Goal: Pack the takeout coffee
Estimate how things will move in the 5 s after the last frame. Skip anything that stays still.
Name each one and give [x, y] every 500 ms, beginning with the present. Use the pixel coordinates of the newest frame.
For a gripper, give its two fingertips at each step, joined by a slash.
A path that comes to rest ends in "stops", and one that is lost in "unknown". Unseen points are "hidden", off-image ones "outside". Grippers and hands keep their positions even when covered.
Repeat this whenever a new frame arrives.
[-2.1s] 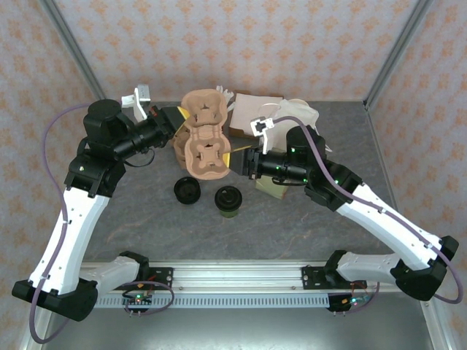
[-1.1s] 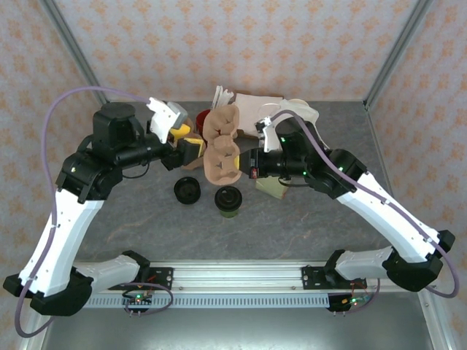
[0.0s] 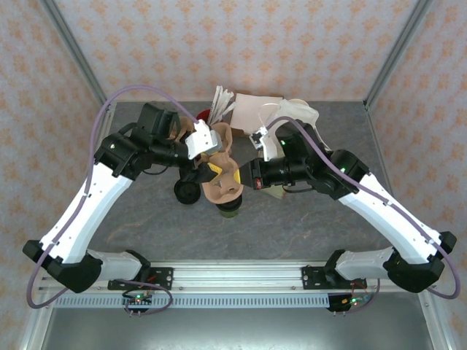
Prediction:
brown pulp cup carrier: [220, 164] [222, 166] [225, 171] [227, 170] [227, 166] [227, 162] [228, 158] [229, 157] [235, 154] [246, 153] [261, 156]
green and white paper bag: [283, 149] [283, 149] [283, 149] [283, 149] [283, 149] [283, 149] [283, 149] [283, 149] [284, 151] [290, 160] [283, 172]
robot's left gripper: [217, 153]/[221, 170] [219, 156]/[222, 169] [224, 160]/[226, 171] [225, 158]/[227, 167] [222, 151]/[225, 160] [222, 149]/[226, 158] [222, 145]/[226, 154] [223, 144]/[227, 153] [227, 140]/[231, 150] [239, 136]/[241, 145] [255, 140]/[258, 147]
robot's right gripper: [237, 177]/[237, 177] [238, 179]/[238, 179] [240, 181]/[240, 181] [243, 179]/[249, 179] [295, 150]/[308, 153] [311, 139]/[324, 144] [305, 137]/[318, 143] [304, 140]/[314, 144] [309, 142]/[309, 142] [311, 146]/[311, 146] [303, 158]/[303, 158]

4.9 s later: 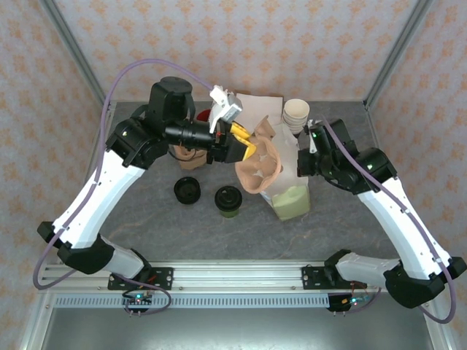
brown pulp cup carrier: [258, 157] [272, 151] [270, 157] [269, 162] [267, 167] [266, 172] [268, 176] [267, 177] [268, 178] [273, 179] [278, 181]
green and white paper bag: [284, 172] [277, 174] [275, 175] [273, 176] [271, 177] [270, 176] [269, 179] [267, 179] [267, 182] [271, 184] [278, 185]
robot's left gripper: [253, 140]/[255, 148] [266, 135]/[269, 141] [271, 143]/[273, 148] [268, 152]/[270, 157] [265, 152]/[267, 158] [262, 159]/[265, 165] [266, 166]/[269, 173] [264, 166]/[267, 175] [267, 166]/[270, 175] [273, 173]/[275, 181] [279, 174]/[281, 182]
robot's right gripper: [304, 158]/[304, 158] [301, 161]/[301, 161] [301, 161]/[301, 161] [299, 163]/[299, 163] [294, 166]/[294, 166] [294, 165]/[294, 165] [294, 164]/[294, 164] [290, 167]/[290, 167] [287, 168]/[287, 168] [294, 171]/[294, 171] [301, 174]/[301, 174]

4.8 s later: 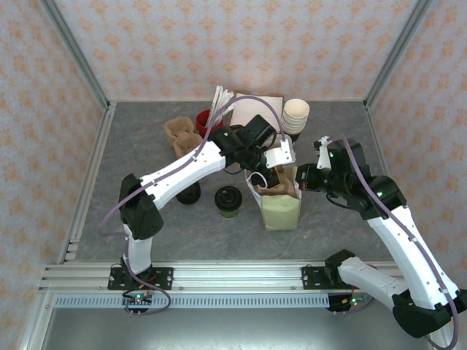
brown pulp cup carrier: [277, 180] [281, 182] [283, 185] [284, 188] [290, 191] [290, 192] [288, 192] [287, 192] [286, 191] [286, 191] [282, 182]
green and white paper bag: [275, 184] [282, 186] [283, 187] [285, 188] [288, 188] [289, 187] [288, 185] [290, 184] [293, 184] [292, 184] [290, 177]
robot's left gripper: [276, 175]/[278, 182] [282, 175]/[284, 183] [283, 179]/[284, 187] [282, 183]/[283, 191] [286, 186]/[287, 197] [287, 179]/[289, 196] [289, 155]/[294, 175] [254, 128]/[268, 148] [188, 146]/[215, 163] [181, 145]/[210, 153] [163, 154]/[193, 160]
robot's right gripper: [297, 173]/[297, 173] [306, 175]/[306, 175] [312, 175]/[312, 175] [314, 176]/[314, 176] [315, 176]/[315, 176] [318, 176]/[318, 176] [317, 176]/[317, 176] [312, 166]/[327, 171] [315, 149]/[336, 155] [301, 155]/[312, 157] [307, 152]/[307, 152]

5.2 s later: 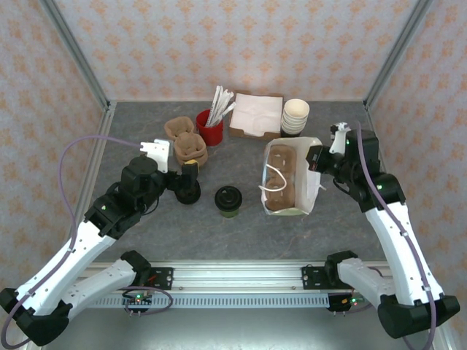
brown pulp cup carrier: [281, 177] [280, 181] [282, 185] [281, 191] stops
green and white paper bag: [291, 176] [291, 180] [286, 180] [285, 185] stops
robot's left gripper: [163, 155]/[193, 161] [172, 149]/[200, 157] [198, 163]/[223, 170] [209, 184]/[234, 192] [215, 192]/[238, 200] [214, 194]/[235, 201] [217, 194]/[237, 200] [218, 193]/[238, 199] stops
robot's right gripper: [309, 151]/[309, 151] [308, 154]/[309, 154] [311, 155]/[311, 155] [310, 163]/[310, 164] [310, 167]/[310, 167] stops

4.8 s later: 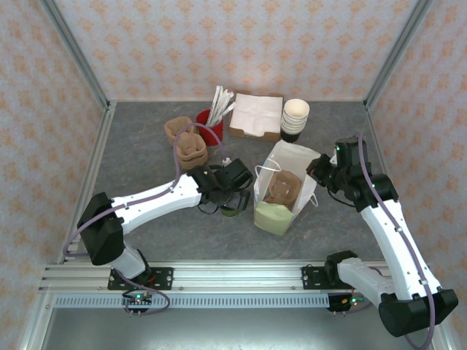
brown pulp cup carrier: [281, 193] [281, 193] [280, 194] [279, 194] [274, 192] [268, 183] [260, 185] [261, 186] [263, 185] [263, 185] [259, 184]
green and white paper bag: [285, 187] [284, 187] [284, 187] [283, 187] [277, 184] [270, 172] [259, 177] [260, 178] [263, 178] [263, 178] [258, 176]
green coffee cup with black lid: [230, 200] [229, 198] [229, 196] [227, 187] [221, 148] [227, 126] [261, 149] [264, 156] [259, 162] stops
robot's left gripper: [218, 192]/[241, 199] [217, 194]/[239, 201] [219, 193]/[238, 199] [219, 180]/[238, 186] [203, 143]/[225, 148] [204, 124]/[227, 129] [245, 142]/[266, 152] [245, 152]/[264, 161] [248, 154]/[266, 163] [244, 157]/[261, 167] [244, 150]/[260, 159]
robot's right gripper: [310, 168]/[311, 168] [310, 168]/[311, 168] [310, 168]/[311, 168] [310, 168]/[310, 168] [304, 165]/[304, 165] [300, 157]/[300, 157] [288, 160]/[289, 161] [294, 153]/[299, 162] [297, 127]/[308, 133] [282, 135]/[294, 135] [276, 137]/[277, 136]

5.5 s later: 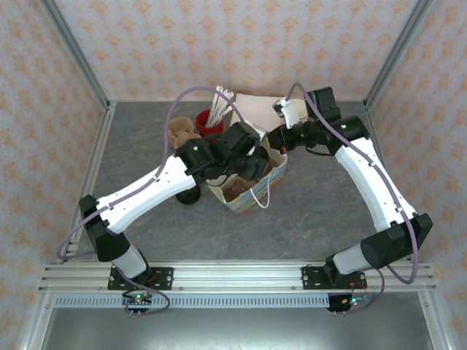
brown pulp cup carrier: [248, 181] [246, 187] [244, 187] [244, 186] [245, 186] [246, 186] [244, 185] [243, 184] [242, 183] stops
green and white paper bag: [247, 171] [246, 177] [245, 176] [245, 175] [245, 175] [245, 174] [244, 173] [242, 173] [241, 172] stops
green coffee cup with black lid: [256, 163] [259, 171] [256, 172] [255, 173] [255, 174] [253, 176] [252, 174] stops
robot's left gripper: [244, 154]/[260, 163] [248, 162]/[263, 172] [244, 162]/[259, 171] [241, 160]/[256, 168] [241, 160]/[257, 168] [241, 166]/[256, 174] [239, 164]/[254, 172] [237, 161]/[252, 170] [236, 160]/[250, 169] stops
robot's right gripper: [266, 140]/[266, 140] [262, 141]/[262, 141] [259, 137]/[259, 137] [258, 137]/[258, 137] [260, 136]/[260, 136] [257, 135]/[257, 135] [257, 135]/[257, 135] [257, 135]/[257, 135] [256, 135]/[256, 135] [255, 135]/[255, 135] [252, 136]/[252, 136]

